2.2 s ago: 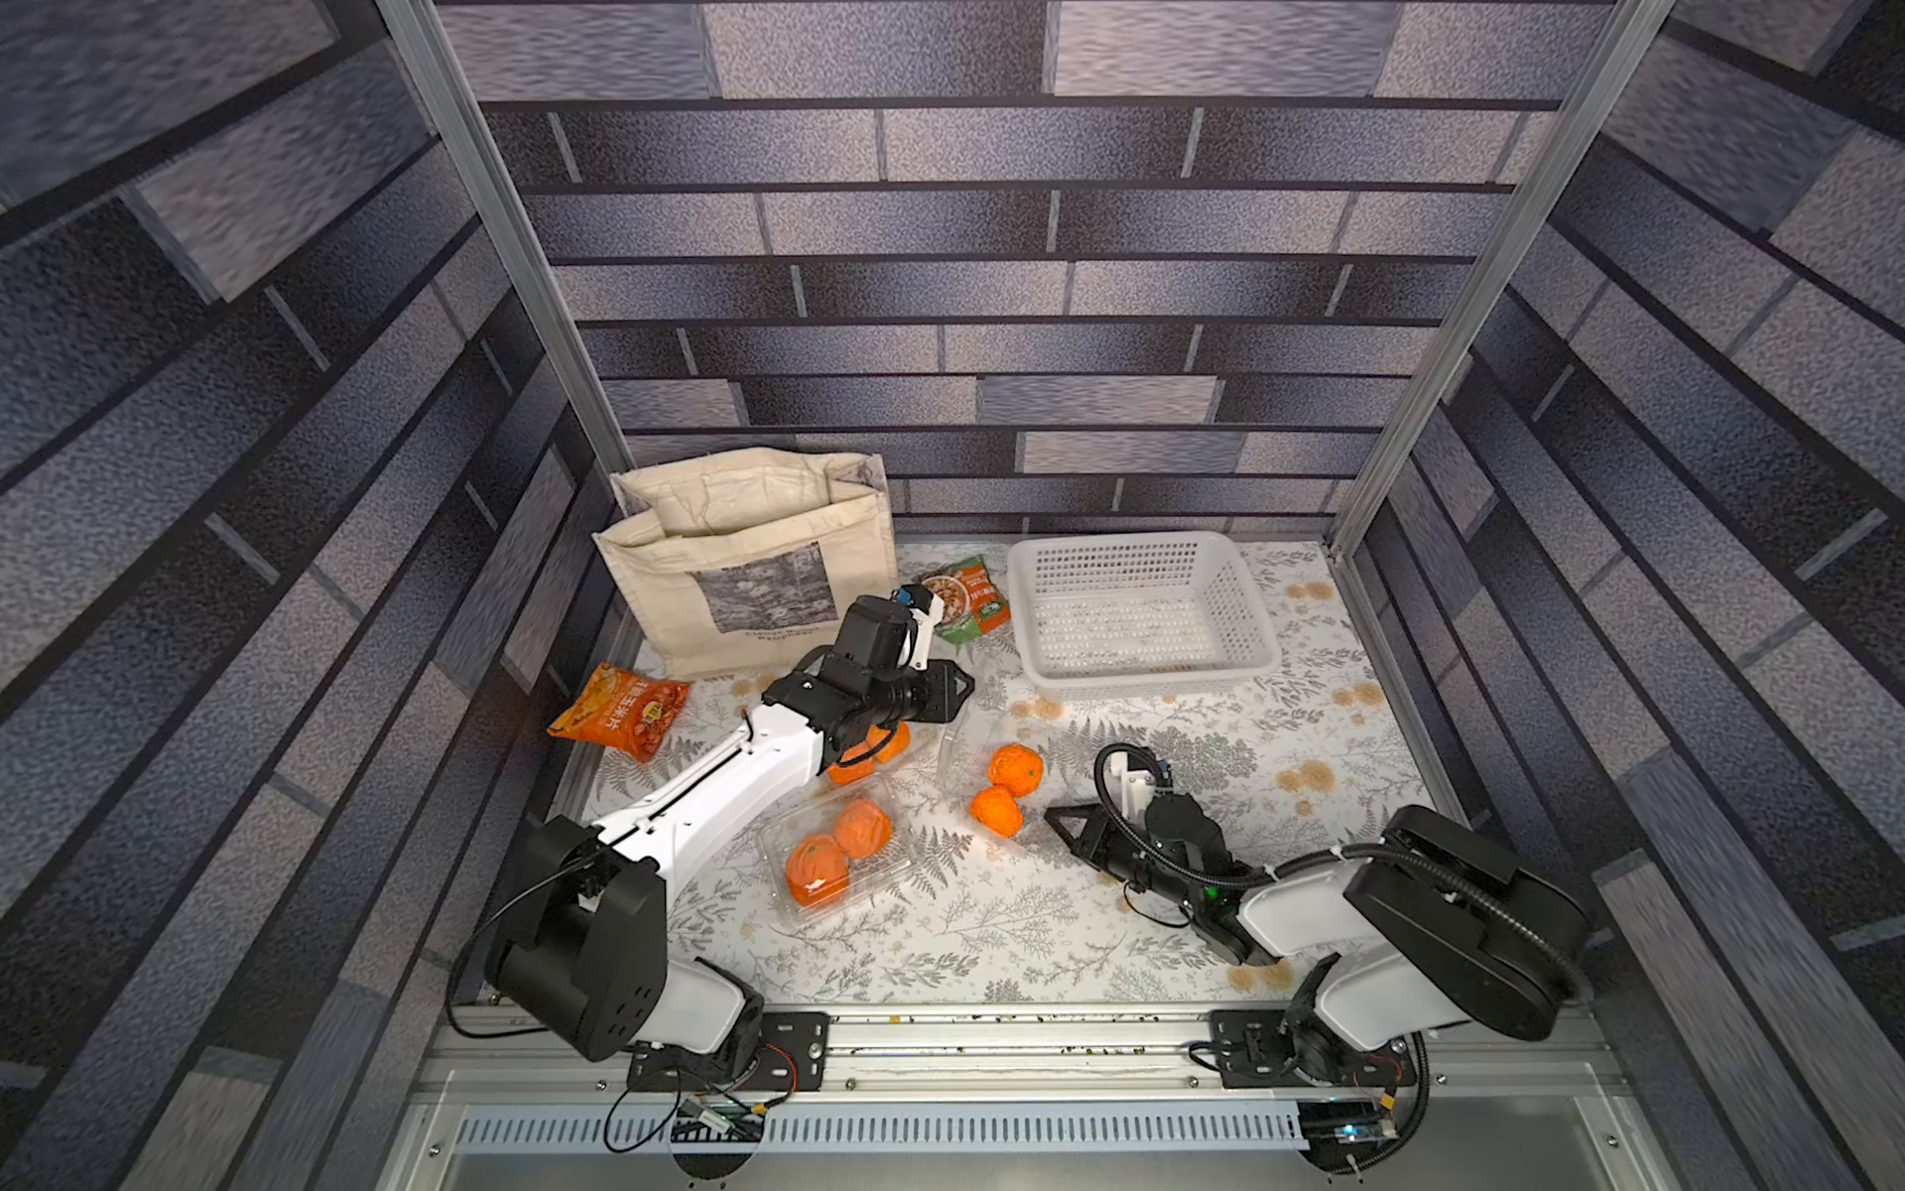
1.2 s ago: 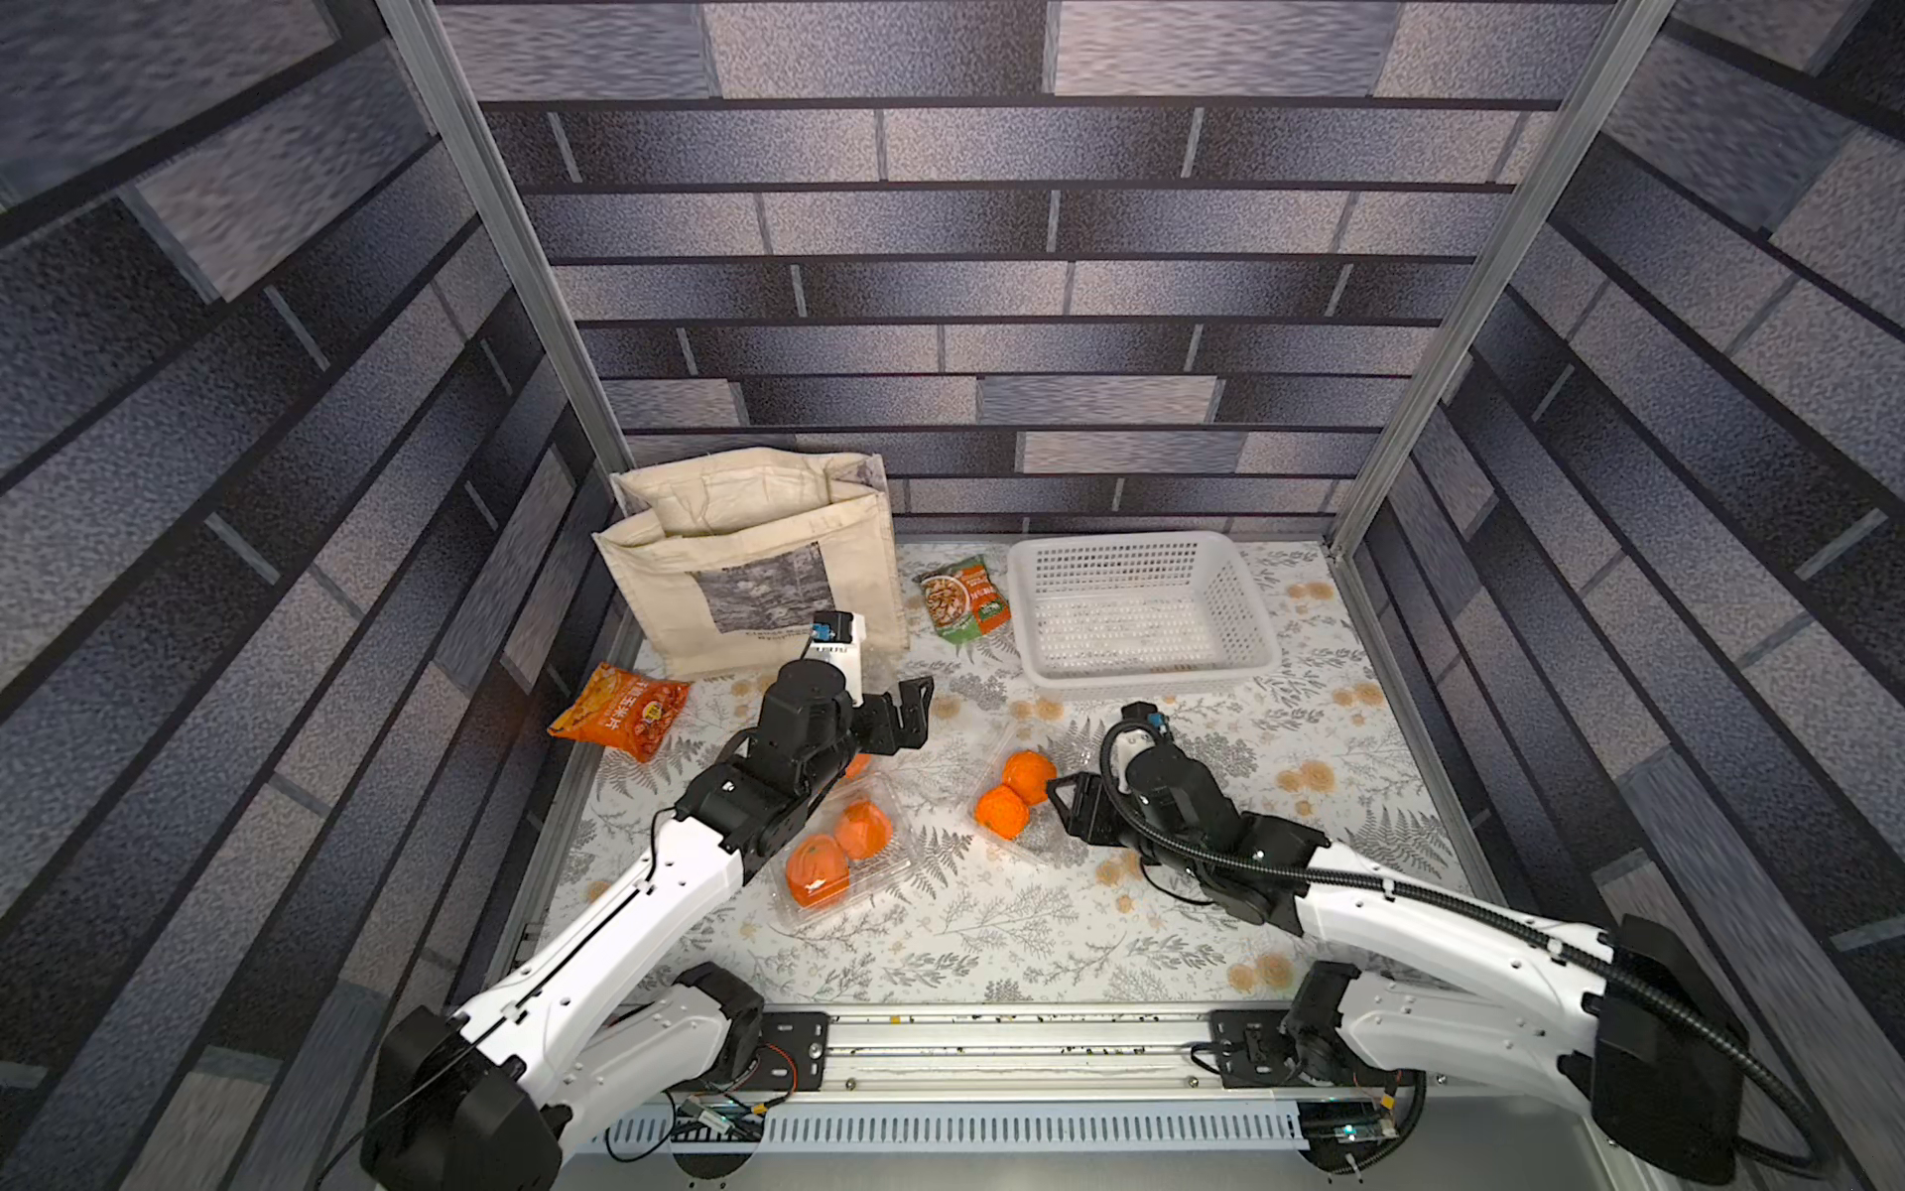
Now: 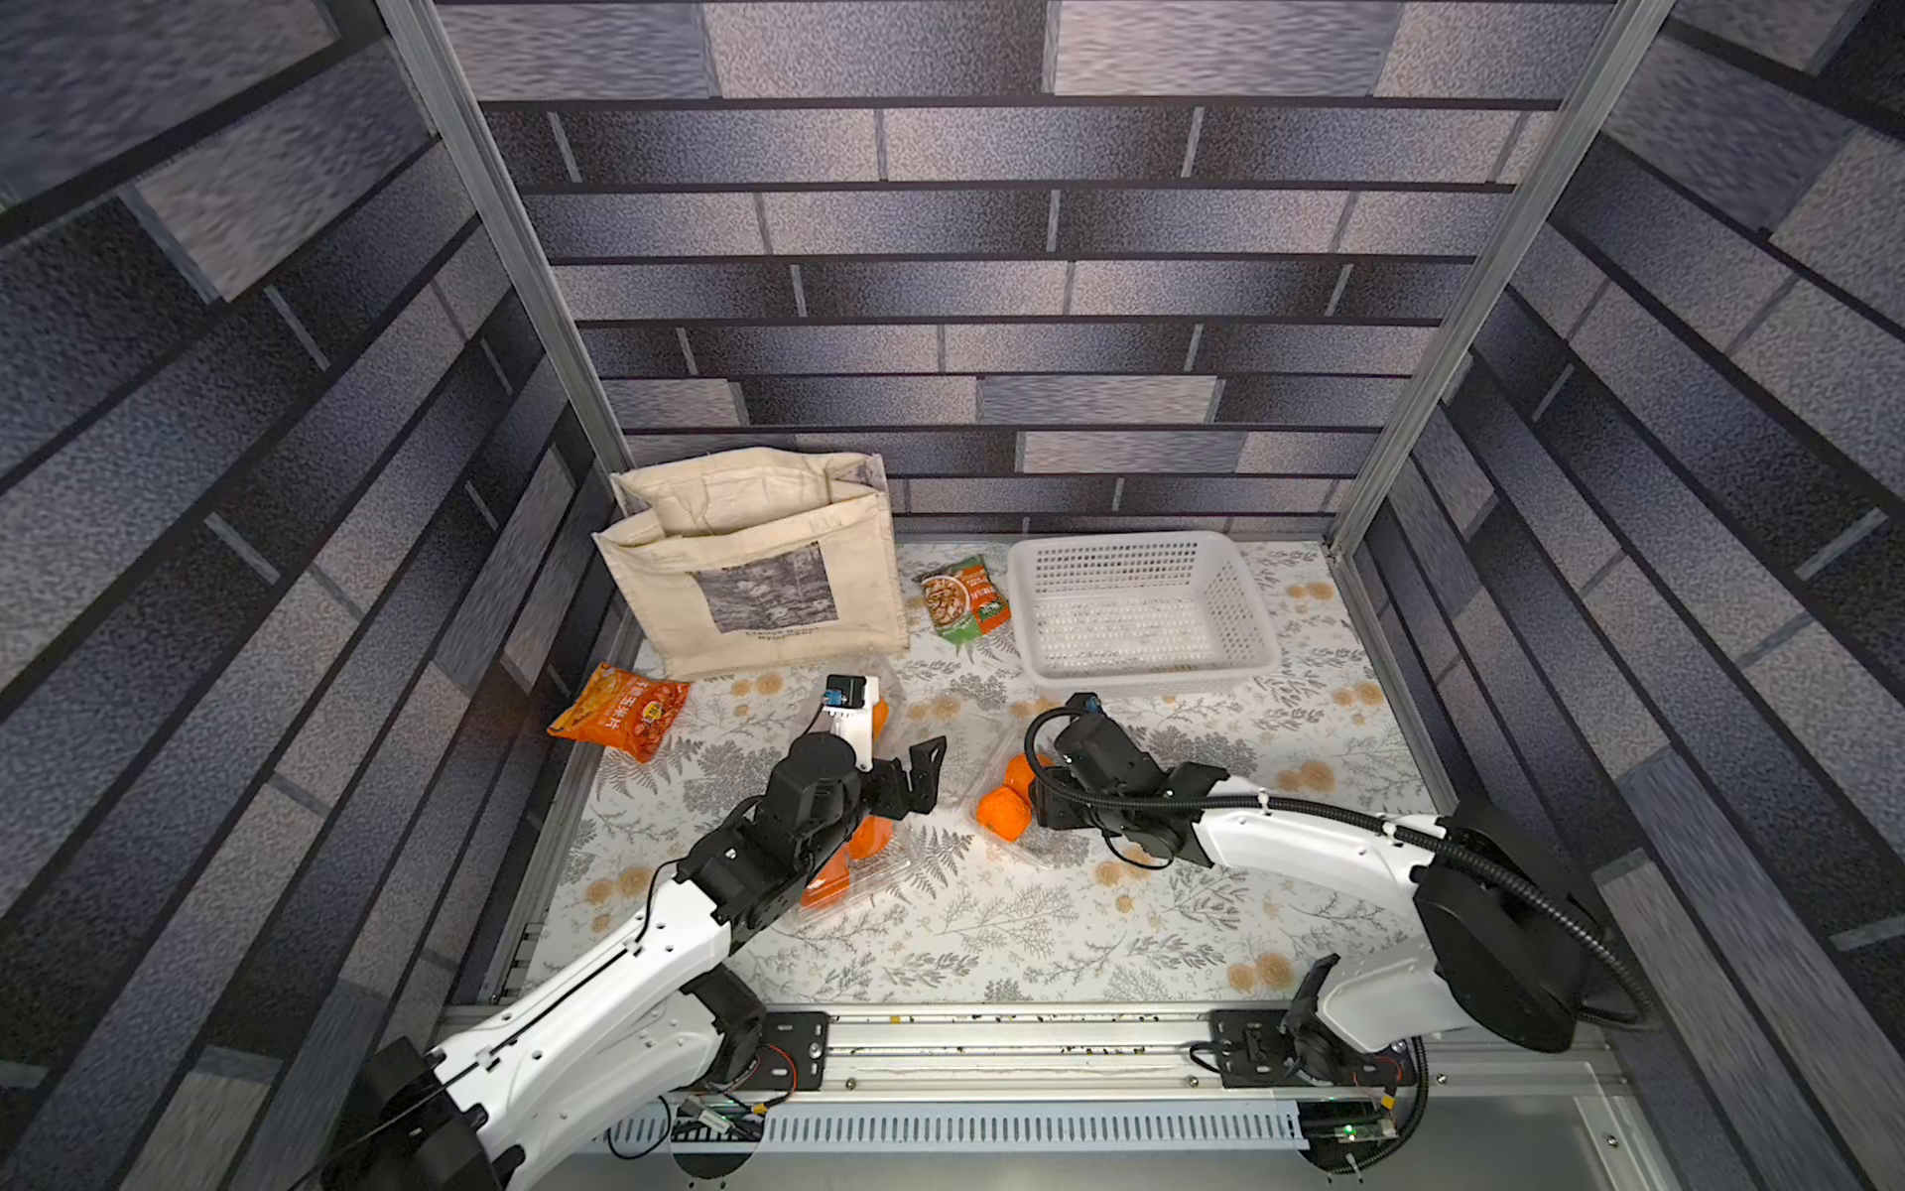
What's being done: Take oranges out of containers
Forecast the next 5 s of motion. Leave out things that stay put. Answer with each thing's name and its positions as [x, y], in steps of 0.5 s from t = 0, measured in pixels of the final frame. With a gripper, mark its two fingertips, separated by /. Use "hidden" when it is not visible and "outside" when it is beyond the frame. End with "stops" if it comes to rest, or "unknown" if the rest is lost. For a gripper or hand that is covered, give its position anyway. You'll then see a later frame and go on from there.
orange: [1024, 774] [1023, 773] [1021, 771] [1024, 762] [1039, 724] [1069, 632] [1093, 582] [1075, 631] hidden [1107, 640] [1107, 640]
robot's right gripper: [1031, 790]/[1072, 787] [1021, 789]/[1060, 787] [1019, 779]/[1048, 777] [1027, 770]/[1050, 769] [1042, 733]/[1065, 731] [1069, 603]/[1093, 605] [1094, 578]/[1116, 583] [1072, 577]/[1123, 583] [1038, 732]/[1088, 722] [1025, 814]/[1076, 802] [999, 799]/[1048, 784]

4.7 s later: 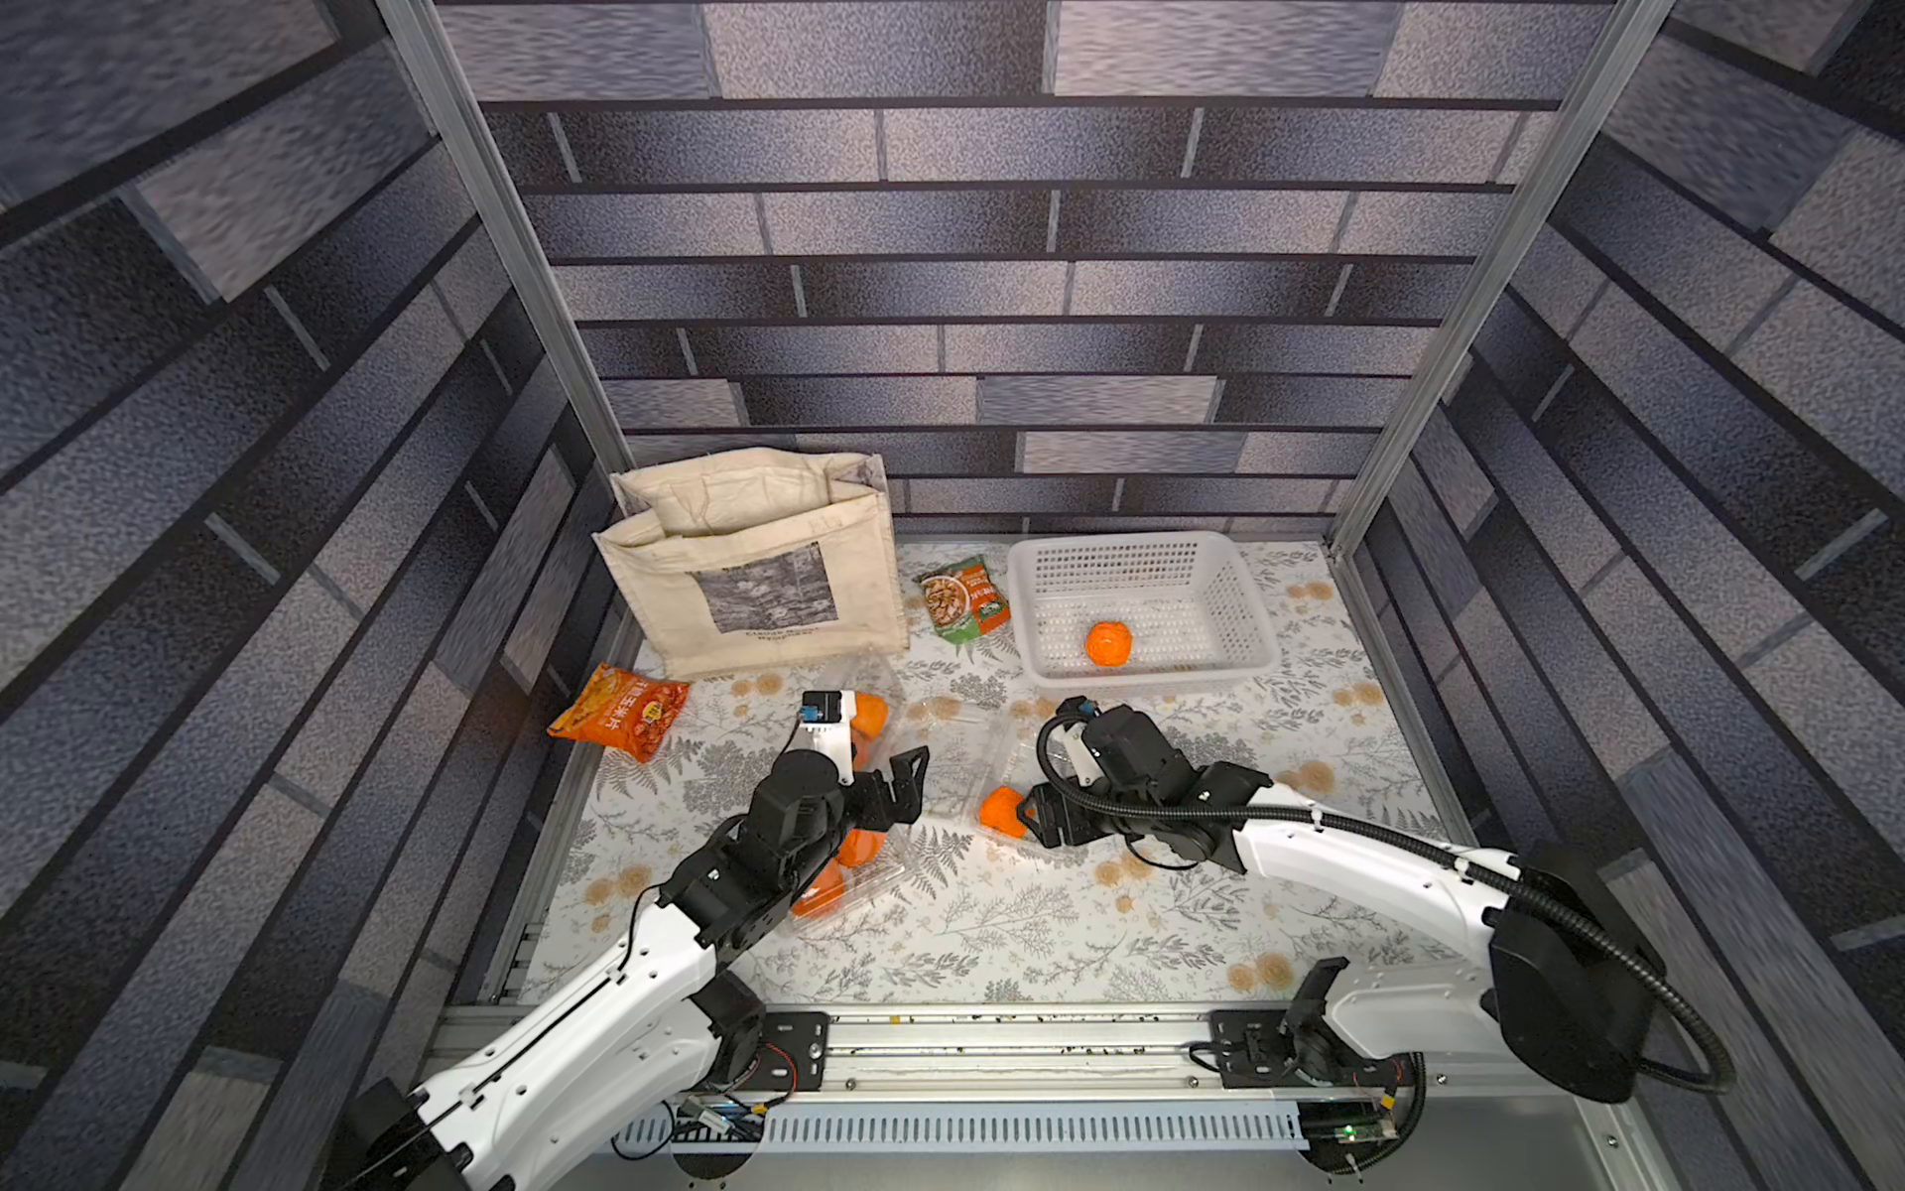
orange: [1006, 810] [1004, 812] [1008, 808] [1015, 801] [1039, 710] [1063, 634] [1069, 600] stops
clear plastic clamshell container: [997, 780] [997, 780] [997, 780] [997, 780] [997, 780] [997, 780] [997, 780] [1008, 782] [1074, 797] [1130, 813] [1134, 816]
robot's left gripper: [856, 749]/[926, 753] [855, 751]/[925, 755] [855, 755]/[925, 758] [855, 755]/[925, 757] [861, 755]/[930, 758] [869, 757]/[939, 760] [882, 749]/[953, 758] [957, 743]/[1025, 758] [1046, 765]/[1110, 783] [1086, 736]/[1148, 747] [870, 698]/[950, 706]
robot's right gripper: [1018, 813]/[1068, 798] [998, 810]/[1047, 794] [988, 809]/[1033, 795] [1002, 797]/[1026, 791] [1037, 687]/[1060, 686] [1081, 563]/[1104, 568] [1093, 564]/[1142, 571] [1144, 650]/[1194, 659] [1160, 703]/[1210, 715] [1168, 719]/[1221, 731] [1080, 804]/[1120, 804]

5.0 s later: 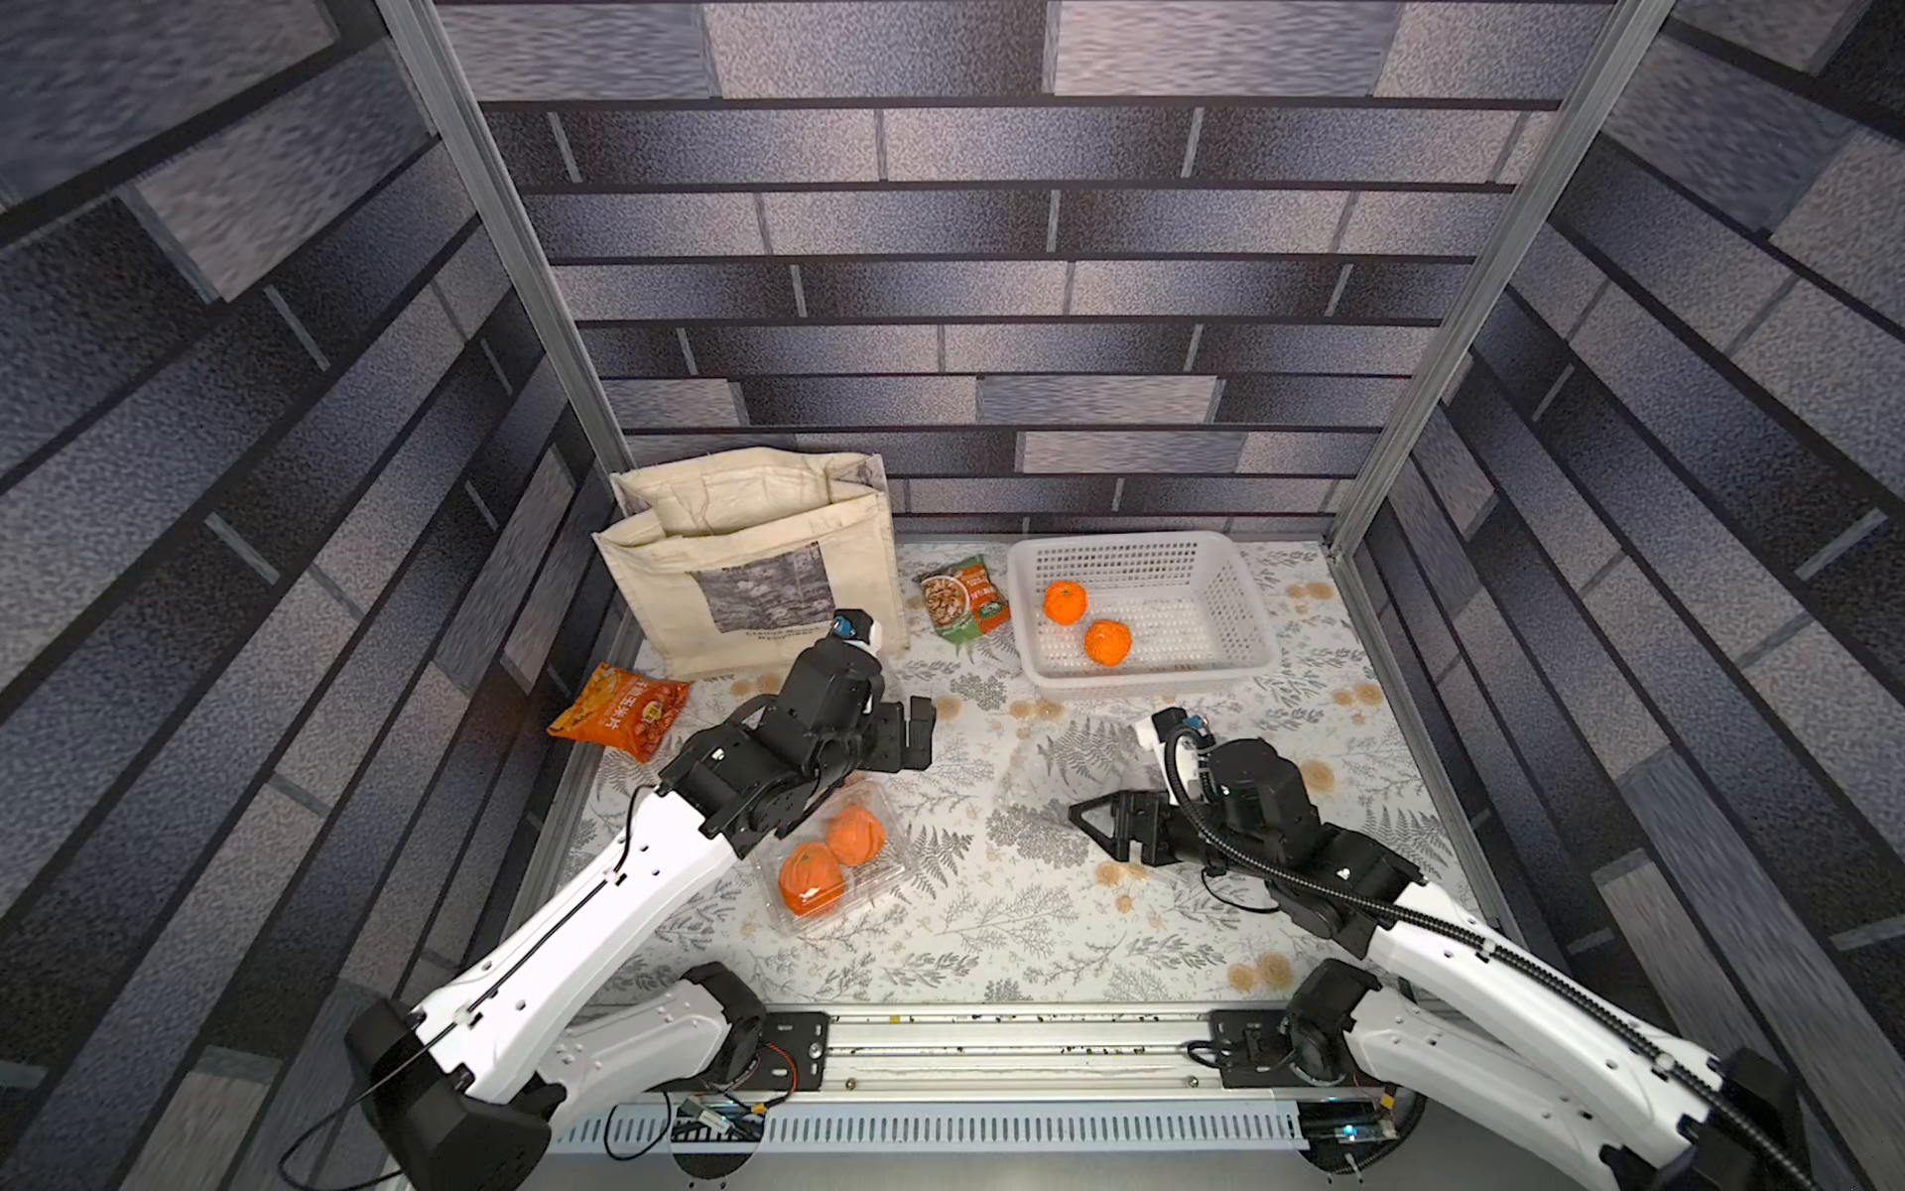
clear clamshell pack with two oranges: [833, 860] [833, 860] [845, 858] [932, 804] [946, 798] [959, 792] [973, 786] stops
robot's left gripper: [855, 711]/[937, 718] [779, 847]/[864, 840] [819, 868]/[901, 864] [914, 807]/[989, 803] [938, 746]/[1008, 738] [891, 745]/[961, 741] [919, 761]/[988, 760] [921, 777]/[991, 774] stops
robot's right gripper: [1071, 813]/[1110, 810] [974, 860]/[1017, 849] [987, 840]/[1031, 831] [1020, 838]/[1067, 833] [1056, 857]/[1082, 858] [1028, 836]/[1052, 839] [1011, 822]/[1031, 824] [1016, 811]/[1036, 815] stops

